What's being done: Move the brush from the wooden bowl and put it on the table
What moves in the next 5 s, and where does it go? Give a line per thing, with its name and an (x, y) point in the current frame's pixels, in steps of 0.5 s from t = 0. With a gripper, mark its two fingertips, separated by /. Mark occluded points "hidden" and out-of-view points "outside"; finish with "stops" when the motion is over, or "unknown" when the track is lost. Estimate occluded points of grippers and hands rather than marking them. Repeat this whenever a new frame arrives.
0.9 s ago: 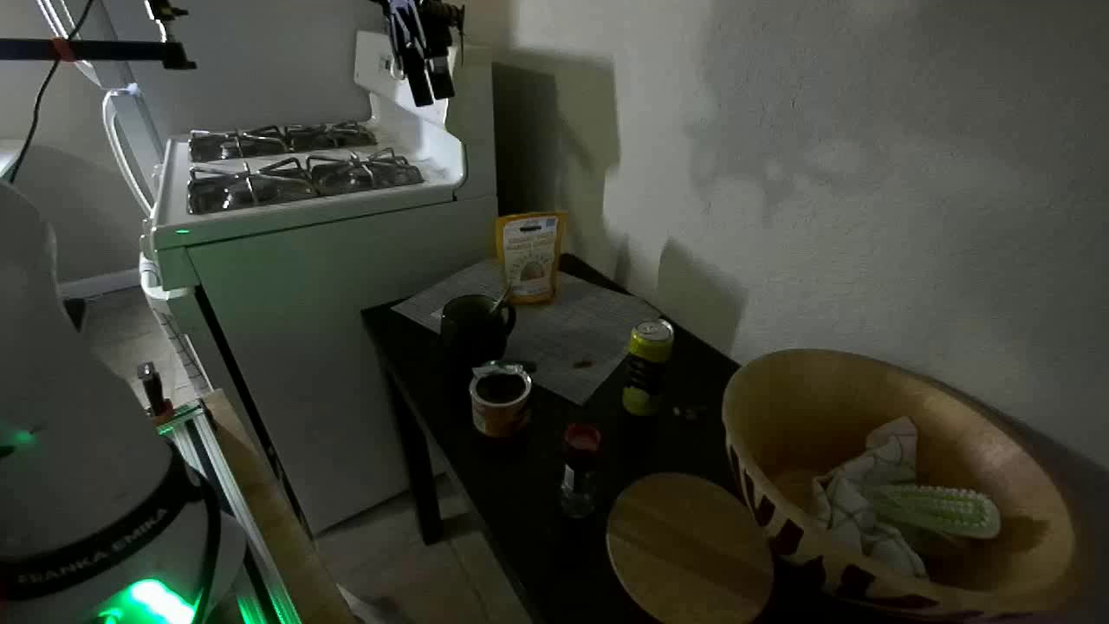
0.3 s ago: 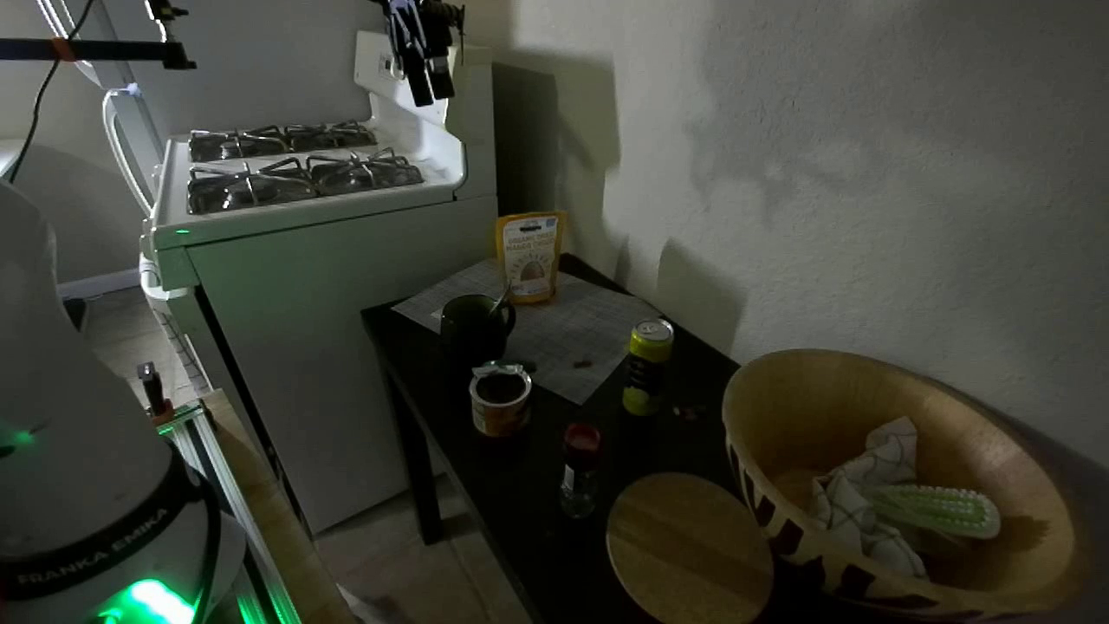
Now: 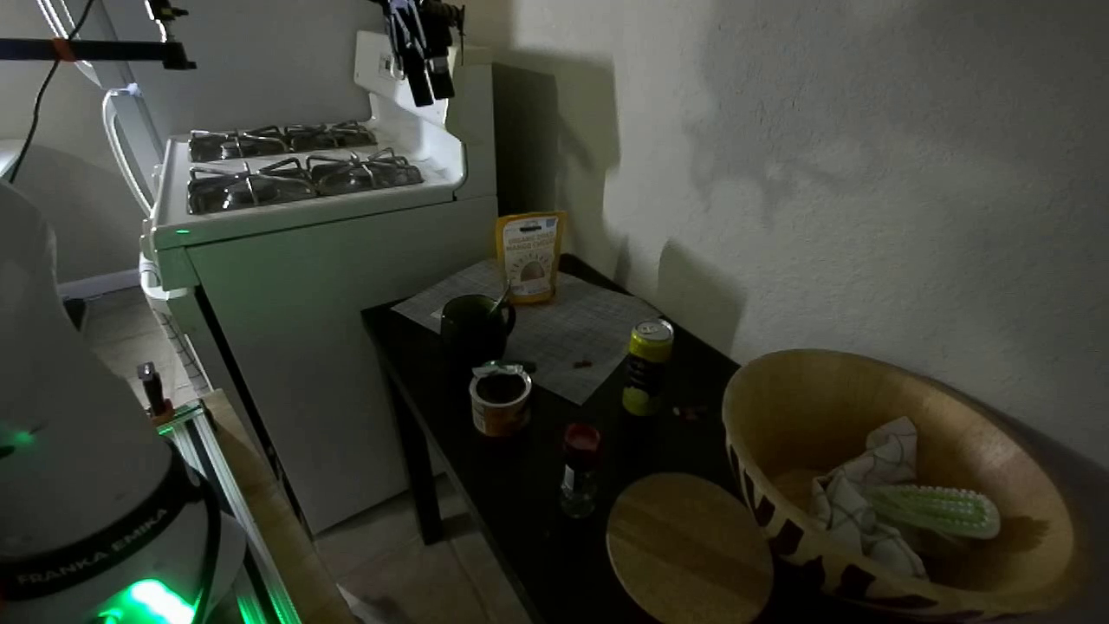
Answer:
gripper: (449, 98)/(429, 106) (519, 102)/(501, 108) (671, 186)/(638, 170) (841, 335)/(788, 284) (897, 374)/(841, 319) (994, 515)/(930, 437) (1017, 484)/(956, 408) (957, 488)/(930, 412) (946, 515)/(927, 436) (951, 539)/(928, 458) (976, 557)/(951, 473)

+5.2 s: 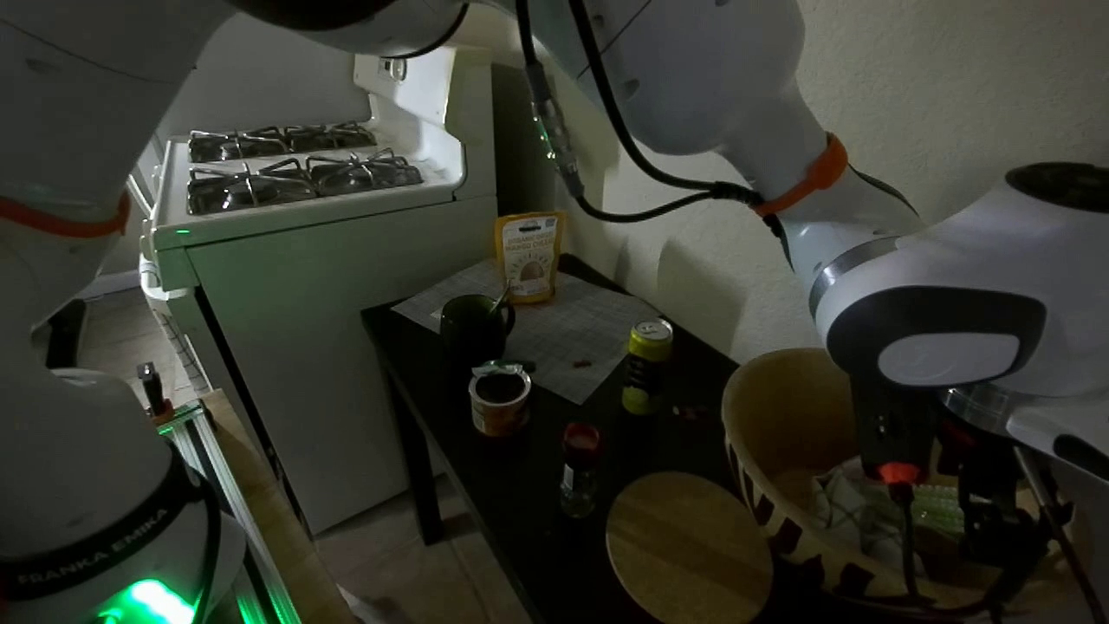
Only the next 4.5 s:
green and white scrub brush: (944, 517) (946, 510) (937, 459) (878, 387) (716, 295) (593, 246) (562, 269) (583, 301) (589, 315) (582, 338)
gripper: (974, 558)/(950, 478) (963, 550)/(949, 505) (980, 486)/(969, 463) (935, 406)/(921, 384) (764, 308)/(753, 291) (608, 241)/(600, 228) (586, 281)/(579, 269) (612, 297)/(605, 288) (615, 311)/(607, 302) (624, 318)/(604, 295)

